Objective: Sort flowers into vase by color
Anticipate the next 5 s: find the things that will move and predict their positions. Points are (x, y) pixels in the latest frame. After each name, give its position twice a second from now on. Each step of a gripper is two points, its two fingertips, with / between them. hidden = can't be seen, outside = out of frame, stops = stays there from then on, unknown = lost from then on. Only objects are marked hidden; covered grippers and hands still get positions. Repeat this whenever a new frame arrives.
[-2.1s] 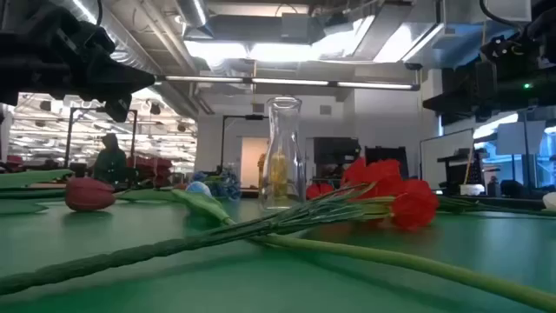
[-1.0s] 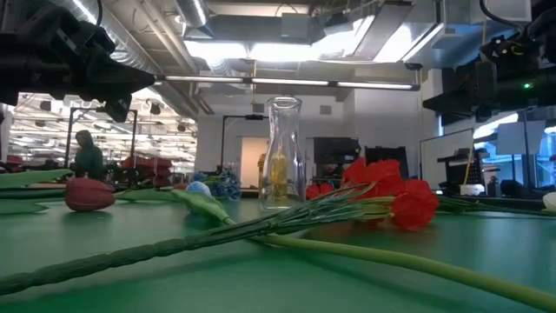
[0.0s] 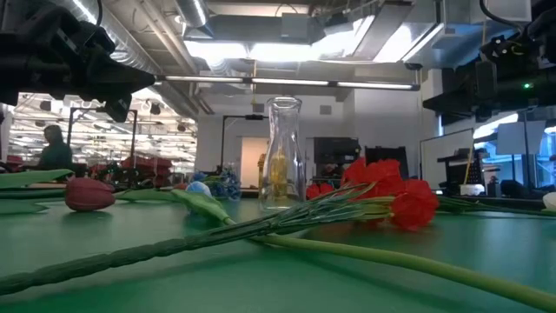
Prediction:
robot's right gripper: (423, 108)/(423, 109) (423, 108)/(423, 109) (423, 109)/(423, 109) (423, 108)/(423, 109) (423, 108)/(423, 109) (423, 108)/(423, 109) (423, 109)/(423, 109) (435, 38)/(435, 39) (403, 57)/(403, 57) (385, 99)/(385, 99) (415, 141)/(415, 146)

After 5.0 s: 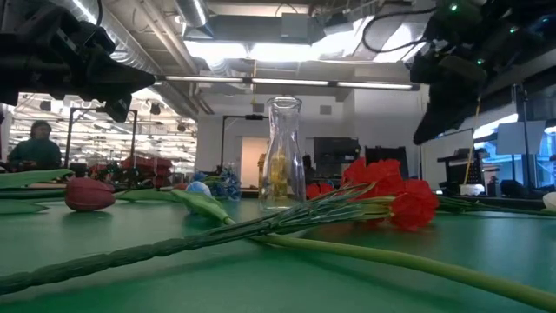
red flower bunch: (407, 190) (406, 190) (405, 190) (387, 174) (348, 124) (339, 19) (323, 21) (313, 26) (289, 30) (282, 42) (283, 57)
robot's right gripper: (415, 141)/(415, 146) (428, 192)/(426, 195) (418, 216)/(414, 209) (411, 212)/(410, 211) (358, 135)/(358, 135) outside outside outside outside (272, 24)/(272, 30) (282, 37)/(279, 60)

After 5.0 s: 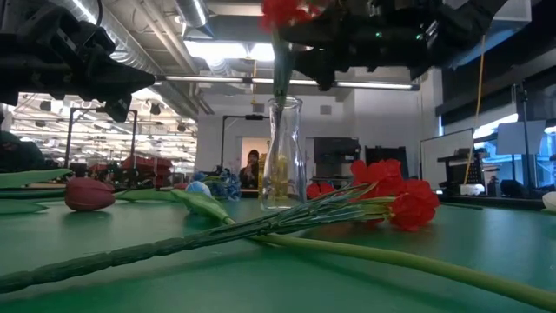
red flower bunch: (283, 57) (289, 60) (294, 63) (299, 66) stops
dark red tulip: (139, 195) (139, 195) (139, 195) (139, 195) (139, 195) (139, 195) (139, 195) (139, 195) (139, 195) (139, 195) (146, 155)
robot's left gripper: (152, 79)/(152, 79) (152, 79)/(152, 79) (152, 79)/(152, 79) (153, 60)/(153, 60) (157, 26)/(157, 26) (137, 101)/(137, 101) (121, 149)/(124, 146) (112, 182)/(117, 185) (116, 203)/(124, 206) (115, 205)/(120, 206) (151, 171)/(152, 171)
robot's right gripper: (282, 37)/(279, 60) (317, 17)/(312, 43) (356, 22)/(354, 43) (385, 38)/(380, 61) (384, 44)/(378, 66) (383, 43)/(378, 65) (385, 48)/(380, 69) (388, 53)/(383, 75) (389, 54)/(384, 76) (387, 55)/(383, 76) (383, 49)/(379, 70)

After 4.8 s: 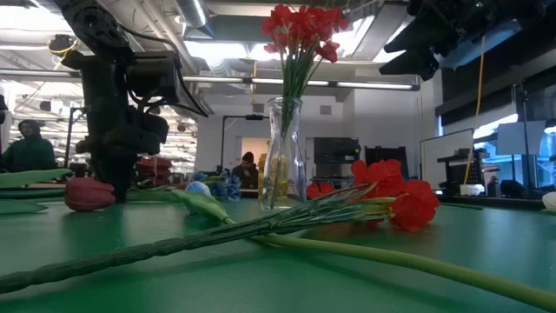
dark red tulip: (139, 194) (155, 96) (191, 36) (243, 36) (273, 48) (286, 58) (288, 63) (281, 66) (288, 74) stops
robot's left gripper: (120, 201)/(121, 202) (199, 77)/(200, 77) outside outside outside (295, 12)/(296, 10) (293, 26)/(298, 15) (261, 21)/(267, 4) (186, 47)/(183, 26) (10, 148)/(1, 135) outside

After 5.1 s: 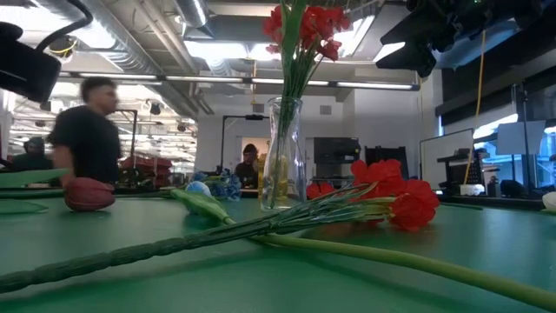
dark red tulip: (54, 193) (84, 135) (114, 78) (115, 52) (184, 38) (248, 38) (257, 42) (264, 47) (265, 58) (265, 68) (264, 76)
robot's left gripper: outside outside (65, 138)/(65, 138) outside outside outside outside outside (281, 9)/(282, 8) (287, 40)/(288, 39) (284, 54)/(287, 42)
robot's right gripper: (381, 43)/(378, 66) (381, 43)/(378, 66) (381, 43)/(378, 66) (380, 46)/(377, 69) (371, 61)/(369, 81) (389, 9)/(381, 33) (415, 9)/(403, 35) (418, 7)/(406, 34) (418, 8)/(406, 35) (417, 12)/(406, 38) (416, 15)/(406, 40)

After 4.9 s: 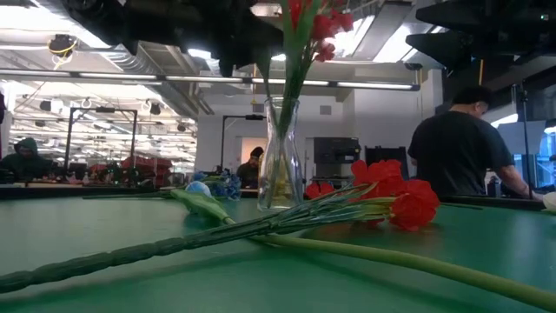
dark red tulip: (266, 76) (259, 73) (252, 70) stops
blue flower bunch: (401, 196) (401, 196) (401, 196) (401, 196) (401, 196) (401, 196) (401, 196) (401, 196) (370, 176) (341, 116) (337, 37)
robot's left gripper: (285, 49)/(288, 40) (263, 25)/(268, 9) (207, 5)/outside (179, 65)/(183, 52) (203, 67)/(206, 51) (205, 94)/(207, 76) (207, 87)/(208, 67) stops
robot's right gripper: (416, 15)/(406, 40) (415, 15)/(406, 40) (416, 15)/(406, 40) (403, 96)/(414, 101) (395, 149)/(408, 152) (387, 183)/(401, 183) (391, 204)/(404, 201) (391, 202)/(397, 201) (374, 190)/(376, 190) (348, 119)/(349, 120) (332, 37)/(333, 38)

